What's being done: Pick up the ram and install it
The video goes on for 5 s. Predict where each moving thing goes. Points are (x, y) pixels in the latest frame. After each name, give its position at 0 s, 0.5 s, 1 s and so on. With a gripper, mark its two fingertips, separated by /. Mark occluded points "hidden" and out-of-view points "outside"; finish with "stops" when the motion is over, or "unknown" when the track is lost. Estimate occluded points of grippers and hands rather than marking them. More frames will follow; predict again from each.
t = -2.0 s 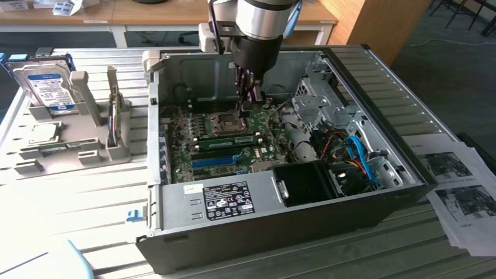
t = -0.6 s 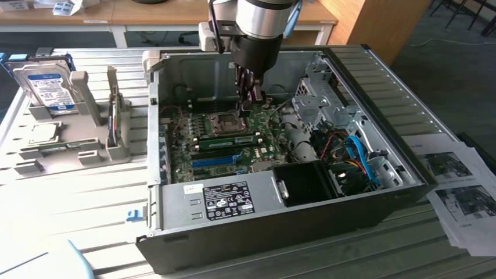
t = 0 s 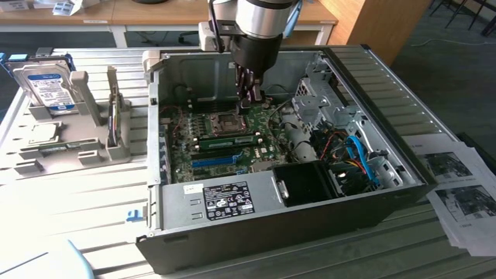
black robot gripper: (244, 115)/(243, 109) (244, 114)/(243, 108) (244, 114)/(243, 108) (244, 114)/(243, 108) (246, 114)/(244, 108) (249, 114)/(247, 108) (252, 114)/(251, 107) (256, 113)/(254, 107) (257, 114)/(255, 107) stops

